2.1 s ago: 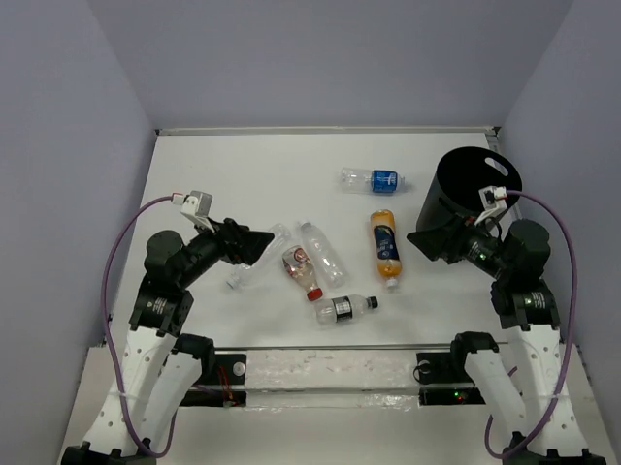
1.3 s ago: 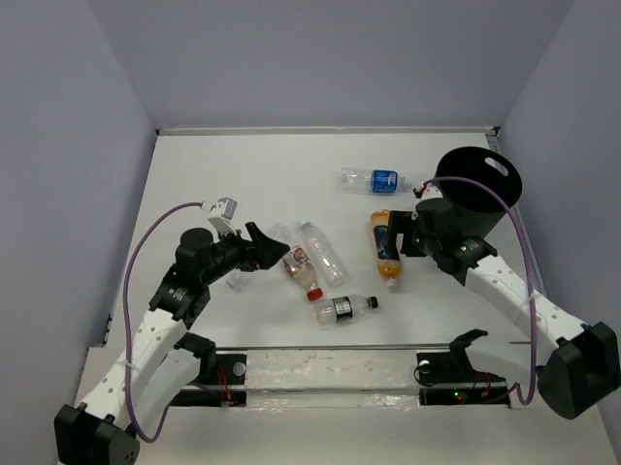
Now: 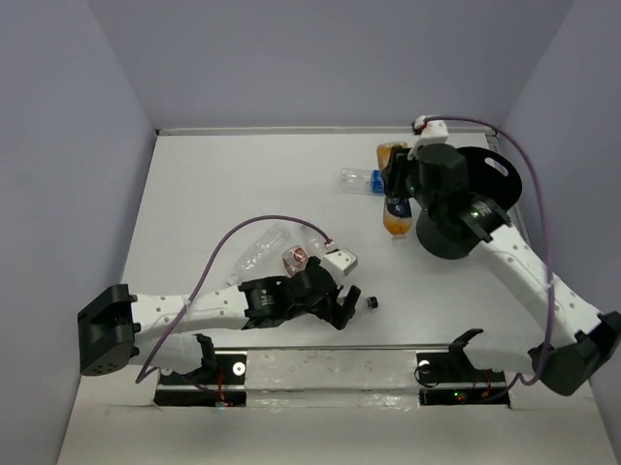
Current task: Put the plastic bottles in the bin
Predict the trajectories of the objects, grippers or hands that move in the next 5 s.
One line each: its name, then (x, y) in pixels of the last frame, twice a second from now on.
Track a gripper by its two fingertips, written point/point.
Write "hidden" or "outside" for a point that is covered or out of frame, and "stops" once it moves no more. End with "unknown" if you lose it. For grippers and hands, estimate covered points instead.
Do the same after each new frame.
orange bottle with dark blue label: (396, 191) (492, 142) (479, 169) (469, 206) hidden hidden hidden (469, 206) hidden hidden hidden
small bottle with black label and cap: (345, 308) (345, 308) (345, 308) hidden hidden (380, 253) (393, 238) (440, 184) (472, 165) (469, 182) hidden
robot's left gripper: (326, 289)/(352, 311) (327, 295)/(350, 322) (327, 298)/(348, 325) (335, 304)/(350, 323) (347, 282)/(365, 299) (366, 257)/(387, 272) (370, 249)/(398, 269) (317, 248)/(350, 258) (294, 249)/(328, 254) (310, 237)/(343, 236) (271, 233)/(303, 228)
robot's right gripper: (386, 170)/(405, 169) (498, 119)/(518, 128) (491, 131)/(524, 149) (466, 157)/(497, 170) (415, 216)/(436, 218) (392, 244)/(404, 244) (384, 243)/(390, 243) (440, 151)/(456, 156) (487, 149)/(506, 159) (458, 148)/(491, 156) (347, 171)/(373, 150)

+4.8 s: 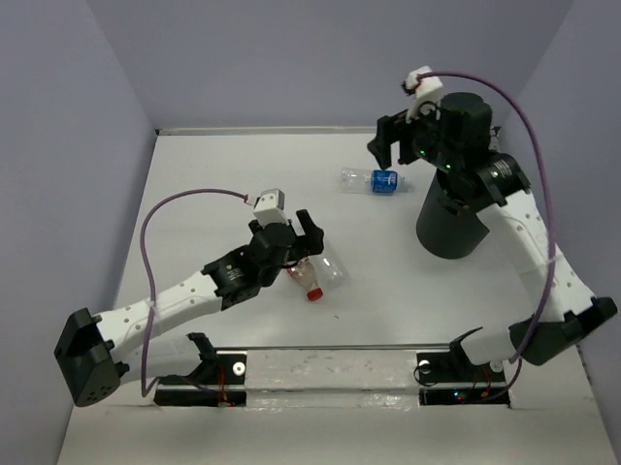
clear bottle with blue label: (375, 181) (375, 181) (374, 181) (380, 183) (363, 157) (458, 97) (478, 140) (465, 180) (453, 191) stops
small bottle with red cap: (302, 272) (302, 272) (302, 272) (302, 272) (302, 272) (302, 272) (304, 272) (306, 271) (307, 270) (301, 267) (289, 251)
robot's left gripper: (289, 236)/(321, 231) (253, 233)/(287, 229) (240, 230)/(276, 228) (235, 228)/(271, 224) (243, 229)/(277, 226) (262, 266)/(292, 262) (275, 277)/(303, 271) (278, 271)/(308, 264) (285, 268)/(304, 263) (296, 268)/(305, 267) (276, 245)/(286, 243)
robot's right gripper: (372, 142)/(403, 127) (347, 188)/(366, 164) (345, 182)/(359, 156) (355, 190)/(366, 170) (337, 161)/(350, 145) (436, 61)/(471, 52) (484, 125)/(514, 130) (463, 155)/(490, 163) (442, 167)/(474, 173) (367, 221)/(393, 211) (314, 237)/(338, 223)

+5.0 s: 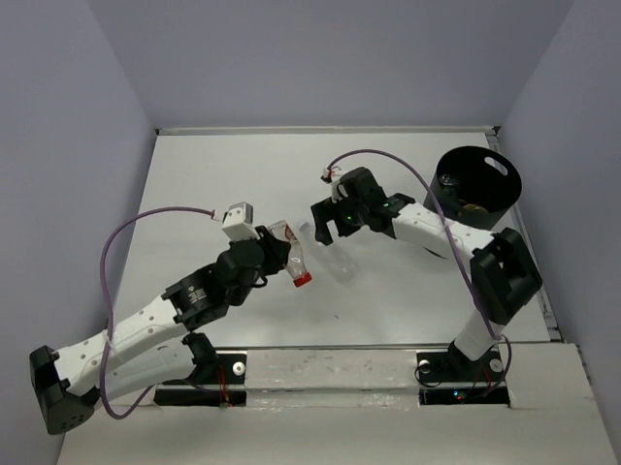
clear bottle with white cap: (330, 252) (332, 254) (416, 152) (495, 141) (483, 178) stops
small bottle with red cap: (290, 252) (273, 244) (294, 238) (321, 233) (356, 208) (409, 172) (452, 168) (485, 165) (471, 178) (466, 184) (459, 184)
robot's left gripper: (279, 246)/(288, 244) (265, 236)/(274, 234) (287, 228)/(296, 228) (312, 225)/(320, 226) (347, 196)/(356, 198) (404, 154)/(414, 156) (454, 135)/(465, 139) (475, 164)/(486, 170) (459, 172)/(492, 193) (459, 143)/(499, 165) (341, 141)/(384, 149)
robot's right gripper: (316, 237)/(341, 223) (312, 244)/(326, 236) (397, 132)/(420, 131) (501, 118)/(524, 127) (495, 134)/(533, 150) (494, 174)/(494, 174) (488, 199)/(488, 199) (494, 203)/(494, 203) (494, 205)/(494, 205) (500, 205)/(500, 205) (460, 207)/(464, 205)

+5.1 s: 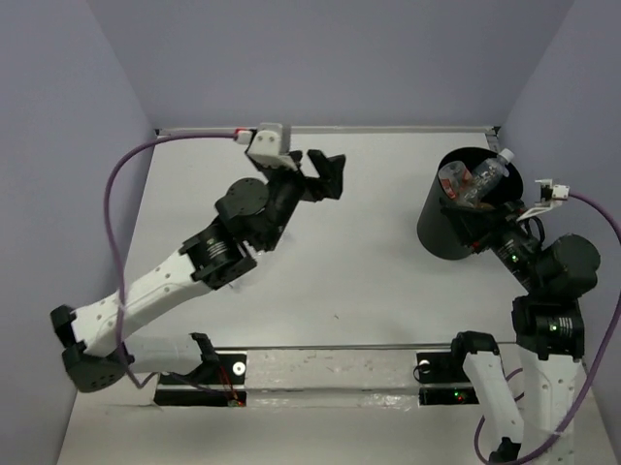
clear bottle with white cap: (259, 256) (259, 256) (259, 256) (259, 256) (261, 262) (278, 251) (401, 160) (511, 140) hidden hidden hidden
robot's left gripper: (305, 152)/(347, 156) (233, 191)/(273, 188) (192, 198)/(230, 189) (199, 197)/(237, 191) (201, 198)/(240, 192) (202, 197)/(240, 192) (204, 197)/(243, 193) (207, 196)/(244, 197) (208, 197)/(244, 199) (209, 197)/(245, 199) (213, 197)/(250, 199)
robot's right gripper: (445, 204)/(450, 203) (337, 225)/(353, 220) (274, 231)/(303, 236) (266, 232)/(294, 242) (269, 230)/(289, 238) (287, 214)/(304, 219) (427, 116)/(453, 123) (569, 86)/(601, 101) (528, 123)/(555, 130) (514, 151)/(540, 157) (508, 156)/(533, 165)

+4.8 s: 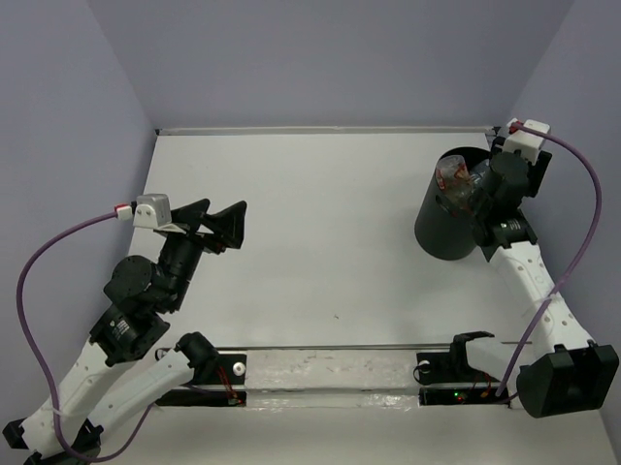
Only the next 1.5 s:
robot's right gripper: (513, 157)/(538, 166) (500, 153)/(532, 165) (486, 158)/(528, 171) (516, 139)/(563, 156)

